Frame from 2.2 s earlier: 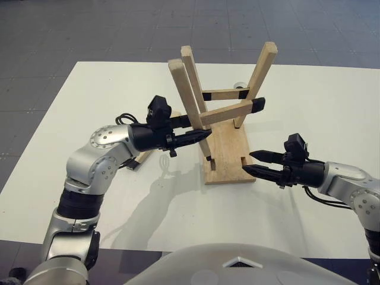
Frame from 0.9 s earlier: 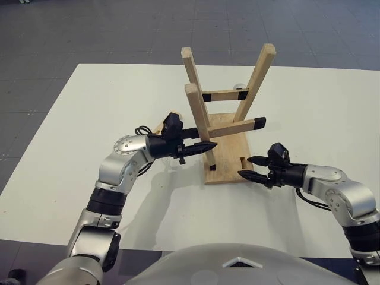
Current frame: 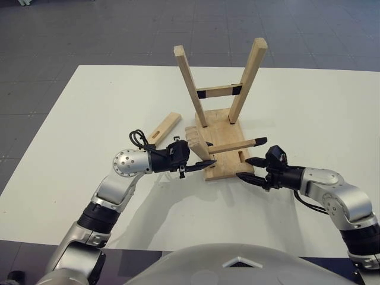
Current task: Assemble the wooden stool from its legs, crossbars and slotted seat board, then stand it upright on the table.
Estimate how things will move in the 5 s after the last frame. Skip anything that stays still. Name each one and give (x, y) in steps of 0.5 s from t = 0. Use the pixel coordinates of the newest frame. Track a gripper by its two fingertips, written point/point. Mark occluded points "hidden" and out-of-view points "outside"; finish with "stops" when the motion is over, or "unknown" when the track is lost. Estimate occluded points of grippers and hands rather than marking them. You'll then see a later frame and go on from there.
slotted wooden seat board: (223, 144) (222, 145) (222, 145) (220, 146) (220, 142) (217, 133) (215, 125) (215, 124) (214, 123) stops
wooden leg: (191, 86) (190, 88) (189, 88) (184, 91) (184, 88) (189, 76) (193, 65) (192, 65) (188, 66) (190, 63) (191, 62)
wooden leg: (247, 81) (245, 83) (245, 83) (239, 81) (239, 78) (242, 72) (245, 66) (244, 66) (239, 64) (241, 63) (242, 63)
wooden crossbar with black ends: (220, 91) (218, 93) (218, 93) (212, 94) (212, 91) (215, 81) (218, 73) (217, 73) (213, 72) (215, 70) (216, 69)
wooden leg: (200, 146) (198, 140) (199, 145) (204, 148) (204, 144) (194, 127) (185, 112) (184, 112) (183, 112) (183, 108) (183, 106)
wooden crossbar with black ends: (235, 145) (233, 141) (235, 145) (237, 146) (236, 141) (226, 130) (217, 119) (216, 119) (214, 116) stops
left gripper: (217, 161)/(213, 144) (215, 157)/(211, 141) (212, 164)/(205, 147) (202, 178)/(197, 156) (210, 179)/(201, 161) (181, 86)/(165, 78) (153, 0)/(131, 0) outside (205, 75)/(189, 58) (158, 103)/(141, 89) (145, 149)/(130, 137)
right gripper: (236, 174)/(245, 160) (235, 174)/(244, 161) (235, 174)/(244, 161) (239, 173)/(248, 159) (253, 170)/(264, 158) (251, 169)/(263, 158) (246, 168)/(258, 157) (241, 167)/(253, 156) (241, 168)/(253, 156) (243, 168)/(255, 157) (248, 148)/(264, 137)

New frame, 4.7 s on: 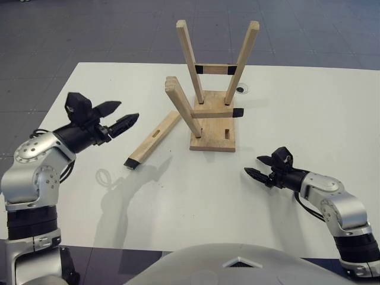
wooden leg: (242, 62) (242, 63) (242, 63) (242, 61) (242, 61) (242, 61) (242, 61) (242, 62) (242, 62) (241, 62) (244, 72)
wooden leg: (183, 106) (183, 106) (183, 107) (183, 106) (183, 106) (183, 106) (183, 106) (183, 106) (183, 106) (183, 106) (172, 108)
wooden crossbar with black ends: (215, 113) (215, 113) (215, 113) (215, 113) (215, 113) (215, 113) (215, 113) (215, 113) (215, 113) (215, 113) (205, 119)
wooden leg: (154, 140) (154, 140) (153, 111) (167, 11) (256, 43) (275, 51) (281, 69) (279, 94) (271, 105) (260, 110) (252, 127)
left gripper: (139, 114)/(122, 102) (147, 159)/(134, 149) (148, 130)/(136, 123) (165, 40)/(147, 33) (213, 102)/(200, 80) (216, 117)/(204, 94) (210, 126)/(201, 103) (199, 132)/(194, 109) (197, 143)/(193, 120) (201, 154)/(195, 132) (201, 154)/(196, 132)
right gripper: (244, 169)/(256, 157) (255, 135)/(274, 125) (277, 103)/(302, 96) (260, 69)/(278, 64) (249, 64)/(254, 57) (245, 63)/(238, 57) (241, 82)/(233, 74) (237, 113)/(237, 104) (236, 123)/(241, 111) (236, 123)/(243, 107) (228, 138)/(235, 123)

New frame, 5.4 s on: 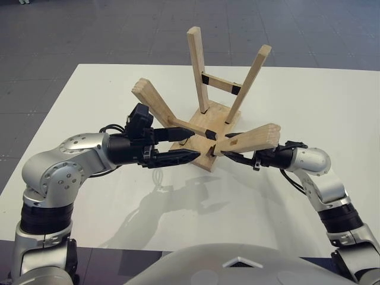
slotted wooden seat board: (207, 134) (213, 132) (220, 130) (226, 128) (242, 120) (242, 118) (242, 118) (241, 122) stops
wooden leg: (198, 70) (207, 68) (217, 66) (226, 65) (245, 57) (245, 55) (245, 53) (242, 58) (242, 59) (248, 57) (238, 59)
wooden leg: (248, 84) (257, 82) (266, 80) (275, 78) (292, 73) (291, 70) (293, 69) (290, 72) (289, 74) (294, 77) (285, 73)
wooden crossbar with black ends: (221, 84) (230, 82) (239, 80) (248, 78) (266, 71) (266, 69) (267, 67) (264, 72) (263, 73) (268, 74) (260, 73)
wooden leg: (159, 110) (170, 108) (181, 105) (192, 102) (213, 92) (213, 89) (214, 88) (211, 94) (209, 95) (206, 90) (210, 94)
wooden crossbar with black ends: (192, 128) (202, 124) (212, 121) (221, 118) (240, 110) (239, 107) (240, 107) (238, 112) (236, 113) (230, 111) (234, 112)
wooden leg: (246, 141) (251, 134) (255, 126) (260, 119) (271, 115) (270, 112) (271, 112) (269, 116) (266, 118) (259, 119) (264, 116)
left gripper: (201, 154)/(195, 133) (200, 154)/(195, 133) (200, 153)/(194, 133) (200, 153)/(194, 133) (199, 138)/(189, 121) (202, 112)/(191, 96) (206, 83)/(198, 67) (193, 88)/(183, 77) (166, 85)/(150, 83) (176, 95)/(161, 90) (209, 125)/(198, 114)
right gripper: (220, 151)/(225, 135) (226, 146)/(232, 130) (231, 140)/(239, 125) (236, 134)/(246, 121) (248, 128)/(259, 115) (248, 125)/(258, 113) (248, 126)/(258, 114) (246, 131)/(257, 118) (244, 132)/(255, 119) (249, 144)/(262, 128) (273, 123)/(287, 111)

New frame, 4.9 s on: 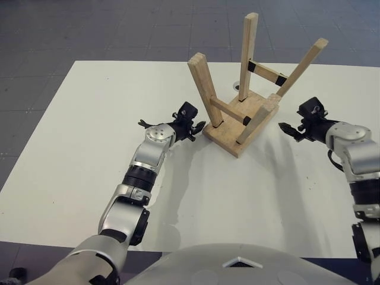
slotted wooden seat board: (241, 123) (232, 123) (228, 125) (229, 125) (234, 121) (239, 117) (242, 115) (241, 115) (235, 117) (223, 117) (211, 118)
wooden leg: (248, 57) (200, 67) (189, 75) (191, 74) (201, 68) (214, 61) (221, 56) stops
wooden leg: (294, 77) (252, 61) (237, 60) (239, 59) (251, 58) (264, 57) (272, 56) (272, 57) (269, 61) (260, 71) (251, 81)
wooden crossbar with black ends: (268, 74) (226, 71) (215, 75) (216, 73) (227, 70) (239, 65) (246, 63) (246, 63) (244, 65) (238, 70) (233, 74)
wooden leg: (206, 89) (224, 116) (233, 121) (234, 120) (230, 113) (226, 106) (223, 101) (221, 101) (211, 98) (189, 87) (167, 76)
wooden crossbar with black ends: (230, 110) (252, 118) (255, 116) (256, 115) (255, 113) (254, 111) (253, 109) (251, 109) (239, 109) (210, 102) (180, 95)
wooden leg: (259, 119) (286, 106) (284, 100) (285, 99) (286, 101) (287, 103) (287, 103) (285, 104) (272, 106) (230, 106) (188, 107)
left gripper: (206, 122)/(195, 111) (219, 136)/(211, 125) (210, 134)/(200, 122) (204, 122)/(193, 112) (202, 121)/(191, 112) (200, 123)/(189, 115) (199, 123)/(187, 115) (184, 114)/(171, 106) (131, 97)/(114, 94) (150, 107)/(135, 101) (169, 117)/(157, 108)
right gripper: (278, 123)/(296, 111) (251, 123)/(251, 112) (302, 64)/(326, 60) (293, 22)/(320, 17) (281, 20)/(304, 16) (271, 27)/(290, 26) (288, 11)/(308, 10) (328, 69)/(353, 64) (262, 123)/(274, 110) (255, 115)/(269, 103) (248, 107)/(263, 95)

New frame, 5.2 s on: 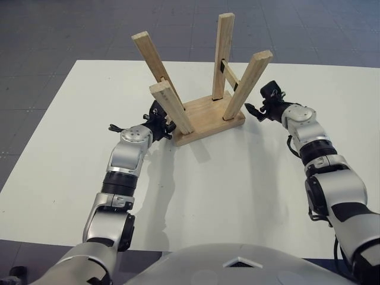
slotted wooden seat board: (207, 118) (207, 125) (207, 135) (206, 135) (206, 135) stops
wooden leg: (222, 56) (237, 68) (252, 84) (252, 84) (252, 84) (251, 86) (251, 86) (251, 85) (251, 85) (250, 86) (250, 89)
wooden leg: (247, 85) (246, 105) (243, 126) (242, 126) (242, 126) (242, 126) (241, 126) (241, 126) (241, 126) (240, 127) (237, 129)
wooden crossbar with black ends: (230, 76) (237, 89) (245, 105) (245, 105) (244, 105) (244, 106) (244, 106) (243, 105) (243, 105) (243, 106) (242, 109)
wooden leg: (159, 71) (176, 69) (188, 73) (185, 74) (183, 74) (183, 75) (184, 75) (184, 75) (184, 74) (183, 75) (180, 77)
wooden crossbar with black ends: (169, 92) (178, 91) (180, 98) (178, 99) (177, 99) (177, 100) (178, 99) (178, 99) (178, 99) (176, 99) (173, 102)
wooden leg: (172, 107) (170, 107) (164, 111) (163, 112) (162, 112) (163, 113) (162, 111) (162, 111) (162, 111) (161, 112) (157, 113)
left gripper: (177, 121)/(165, 111) (181, 130)/(177, 117) (179, 129)/(173, 115) (177, 109)/(168, 97) (176, 90)/(163, 78) (176, 81)/(162, 71) outside outside outside outside (189, 28)/(173, 24)
right gripper: (245, 104)/(261, 92) (240, 125)/(248, 105) (239, 143)/(249, 122) (239, 140)/(249, 120) (239, 136)/(249, 119) (238, 135)/(249, 118) (238, 135)/(249, 118) (238, 135)/(249, 118) (238, 135)/(248, 118) (237, 136)/(248, 119) (236, 139)/(246, 122)

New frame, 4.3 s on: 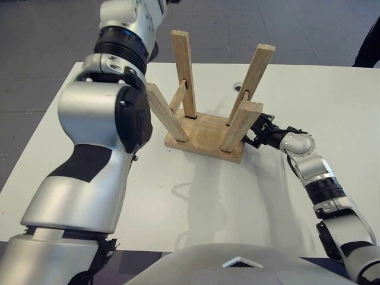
slotted wooden seat board: (205, 136) (204, 137) (204, 137) (210, 136) (219, 135) (221, 139) (219, 147) (218, 156) (229, 156) stops
wooden leg: (251, 85) (250, 88) (251, 88) (253, 84) (255, 79) (256, 81) (257, 89) (258, 97) (242, 129) stops
wooden leg: (241, 126) (238, 129) (237, 129) (247, 125) (264, 118) (271, 120) (271, 128) (270, 137) (255, 98) stops
wooden crossbar with black ends: (243, 105) (242, 108) (242, 108) (247, 106) (254, 101) (257, 105) (257, 113) (256, 121) (245, 117) stops
wooden leg: (184, 74) (182, 76) (182, 76) (183, 77) (185, 80) (185, 84) (184, 90) (183, 96) (185, 135) stops
wooden crossbar with black ends: (178, 99) (175, 101) (174, 100) (179, 101) (187, 104) (188, 108) (186, 114) (183, 120) (180, 120) stops
wooden leg: (162, 112) (158, 112) (156, 112) (165, 114) (180, 120) (182, 125) (176, 130) (170, 134) (181, 106) stops
left gripper: outside (189, 28)/(173, 24) outside outside (157, 122)/(154, 111) (161, 125)/(156, 112) (167, 129)/(159, 113) (173, 132)/(161, 114) (188, 82)/(189, 90) (140, 80)/(136, 80) (161, 159)/(159, 142)
right gripper: (237, 135)/(248, 118) (236, 138)/(246, 121) (236, 139)/(246, 121) (248, 138)/(259, 121) (269, 137)/(282, 120) (275, 138)/(288, 121) (270, 139)/(283, 124) (265, 141)/(277, 127) (265, 87)/(263, 95) (280, 99)/(283, 100) (280, 152)/(284, 141)

